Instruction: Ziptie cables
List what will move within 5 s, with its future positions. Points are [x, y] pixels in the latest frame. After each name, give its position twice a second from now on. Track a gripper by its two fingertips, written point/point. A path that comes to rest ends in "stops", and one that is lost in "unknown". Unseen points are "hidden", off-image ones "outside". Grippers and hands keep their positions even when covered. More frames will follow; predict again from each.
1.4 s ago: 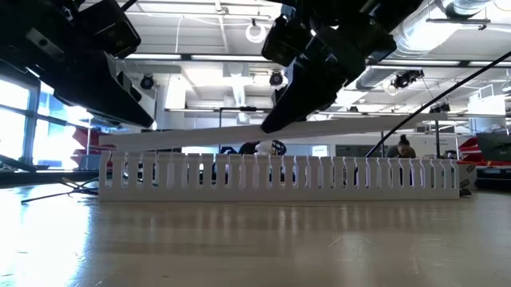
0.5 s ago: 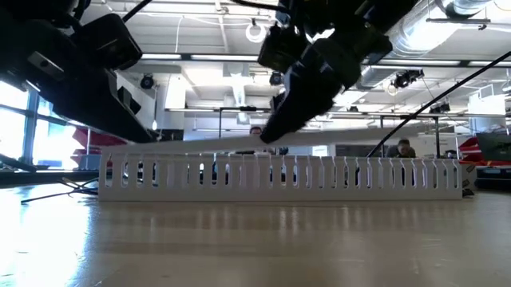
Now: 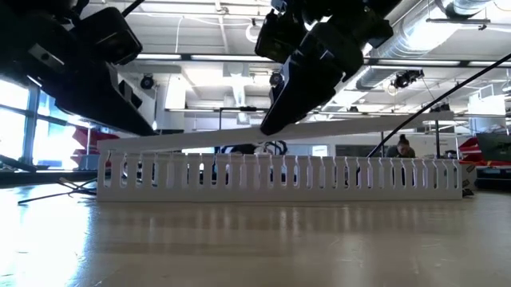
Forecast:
white duct cover strip: [275, 132] [275, 144] [275, 156] [275, 175] [275, 192] [275, 192] [275, 192] [275, 181] [277, 170] [279, 164] [278, 156]
white slotted cable duct: [279, 177] [278, 177] [277, 178] [276, 178] [276, 178] [276, 178] [276, 178] [276, 178] [277, 178] [278, 178] [269, 178]
bundle of coloured wires: [239, 187] [235, 187] [232, 188] [229, 188] [229, 188] [229, 188] [229, 188] [229, 188] [231, 188] [232, 188] [227, 188]
robot's left gripper: [154, 134]/[154, 134] [155, 136]/[155, 136] [157, 136]/[157, 136] [153, 126]/[153, 126] [154, 149]/[153, 149] [167, 173]/[169, 168] [158, 206]/[158, 205] [171, 179]/[171, 179] [179, 152]/[179, 152] [179, 141]/[179, 141] [175, 124]/[175, 126]
robot's right gripper: [263, 134]/[257, 141] [264, 125]/[259, 132] [261, 115]/[256, 125] [254, 109]/[253, 110] [254, 125]/[252, 127] [249, 140]/[249, 142] [262, 140]/[261, 139] [252, 116]/[255, 114] [249, 147]/[250, 147] [277, 177]/[271, 182] [285, 187]/[285, 185]

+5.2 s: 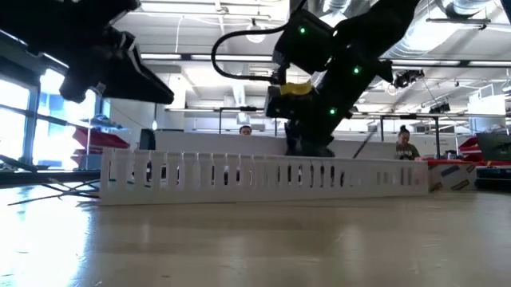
white duct cover strip: [278, 151] [280, 130] [292, 73] [338, 15] [361, 69] [316, 153] [322, 171] [327, 189] [331, 203] stops
white slotted cable duct: [263, 178] [259, 177] [263, 177] [272, 177] stops
bundle of coloured wires: [224, 187] [221, 187] [223, 187] [229, 187] [230, 187] stops
robot's left gripper: [174, 96]/[174, 100] [142, 101]/[142, 101] [142, 88]/[141, 86] [143, 85]/[143, 84] [148, 74]/[147, 71] [148, 74]/[147, 70] [148, 74]/[146, 71] [148, 75]/[147, 71] [147, 85]/[146, 82] [153, 100]/[153, 98] [156, 99]/[155, 97]
robot's right gripper: [280, 176]/[279, 173] [274, 150]/[274, 144] [285, 103]/[284, 97] [317, 15]/[318, 7] [324, 104]/[322, 94] [331, 173]/[326, 165] [345, 206]/[325, 177] [408, 223]/[348, 193] [361, 209]/[324, 184] [325, 203]/[312, 195] [330, 240]/[314, 220]

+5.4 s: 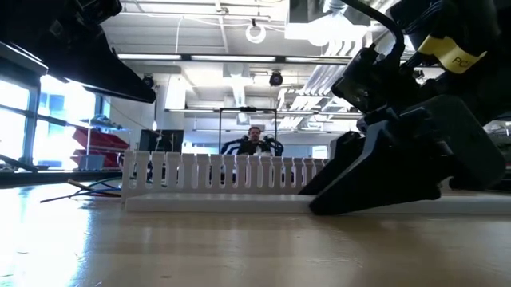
white duct cover strip: [331, 203] [333, 203] [315, 127] [283, 104] [274, 111] [271, 123] [274, 129] [272, 135] [276, 121] [274, 121] [267, 119]
robot's left gripper: [156, 97]/[156, 95] [159, 90]/[158, 86] [161, 45]/[158, 38] outside [150, 38]/[150, 38] [149, 66]/[149, 66] [149, 74]/[149, 74] [154, 87]/[154, 87] [157, 89]/[157, 89] [160, 93]/[160, 93] [161, 106]/[161, 106]
robot's right gripper: [331, 265]/[315, 240] [324, 253]/[315, 239] [315, 149]/[297, 154] [258, 94]/[248, 98] [251, 130]/[240, 133] [256, 125]/[246, 129] [257, 131]/[248, 136] [257, 138]/[247, 143] [258, 120]/[248, 126] [263, 130]/[251, 135] [257, 126]/[245, 130]

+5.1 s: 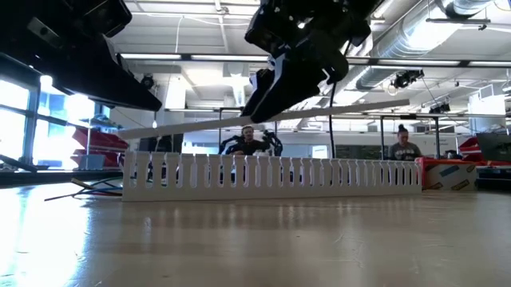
white duct cover strip: [266, 118] [271, 136] [271, 130] [274, 124] [273, 131] [274, 135] [291, 162] [308, 191] [312, 198] [312, 205] [307, 207]
bundle of coloured wires: [235, 186] [235, 186] [235, 186] [235, 186] [235, 186] [235, 186] [242, 185] [249, 184] [249, 184] [244, 183] [232, 181]
robot's left gripper: [161, 106]/[161, 106] [162, 105]/[162, 105] [162, 105]/[162, 105] [162, 104]/[162, 104] [163, 103]/[163, 103] [162, 119]/[162, 119] [161, 145]/[161, 145] [161, 145]/[161, 145] [147, 179]/[142, 180] [165, 230]/[158, 235] [118, 171]/[118, 171]
robot's right gripper: [253, 123]/[242, 126] [259, 138]/[247, 140] [256, 129]/[244, 132] [262, 125]/[250, 130] [264, 139]/[252, 143] [262, 138]/[251, 142] [257, 136]/[250, 139] [252, 137]/[248, 138] [229, 142]/[229, 143] [227, 120]/[228, 126] [244, 105]/[239, 121]

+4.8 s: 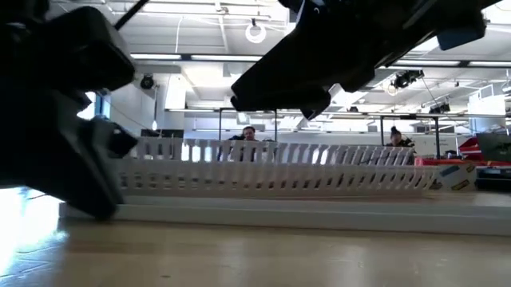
white duct cover strip: [307, 215] [307, 195] [307, 175] [309, 160] [302, 208] [295, 239] stops
white slotted cable duct: [270, 169] [264, 172] [257, 175] [252, 177] [252, 177] [252, 177] [245, 176] [236, 175] [270, 179] [297, 183] [297, 183]
bundle of coloured wires: [236, 180] [227, 182] [218, 185] [212, 187] [212, 187] [212, 187] [208, 186] [202, 185] [224, 188] [244, 191] [244, 191]
robot's left gripper: [115, 226]/[114, 226] [132, 139]/[132, 139] [130, 98]/[130, 98] [141, 102]/[113, 82] [128, 146]/[99, 135] [171, 103]/[162, 90] [181, 152]/[179, 152] [177, 151]/[174, 151] [152, 145]/[143, 141] [141, 55]/[120, 30] [129, 6]/outside
robot's right gripper: [230, 98]/[230, 106] [262, 128]/[250, 131] [268, 200]/[263, 192] [310, 200]/[306, 207] [356, 224]/[331, 256] [395, 191]/[352, 207] [268, 189]/[262, 180] [256, 162]/[252, 154] [301, 190]/[288, 188] [320, 129]/[305, 128] outside

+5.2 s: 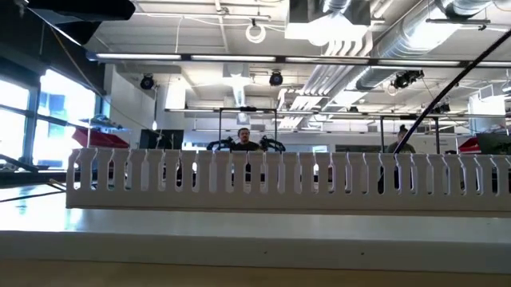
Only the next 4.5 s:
white duct cover strip: [295, 240] [295, 240] [293, 239] [293, 242] [311, 105] [303, 32] [271, 87] [270, 91] [269, 92] [275, 99]
white slotted cable duct: [297, 183] [297, 183] [296, 182] [289, 180] stops
bundle of coloured wires: [244, 191] [244, 191] [242, 191] [237, 190] [236, 190] stops
robot's left gripper: [131, 6]/outside [137, 8]/outside [146, 8]/outside outside outside outside [111, 6]/[111, 6] [101, 74]/[101, 74] [94, 80]/[94, 80] [95, 113]/[95, 113]
robot's right gripper: outside outside/[376, 137] outside/[392, 248] outside [457, 121]/[386, 137] [290, 20]/[283, 41] [251, 89]/[250, 98] [259, 116]/[258, 123] [252, 88]/[252, 101] [263, 101]/[262, 114]

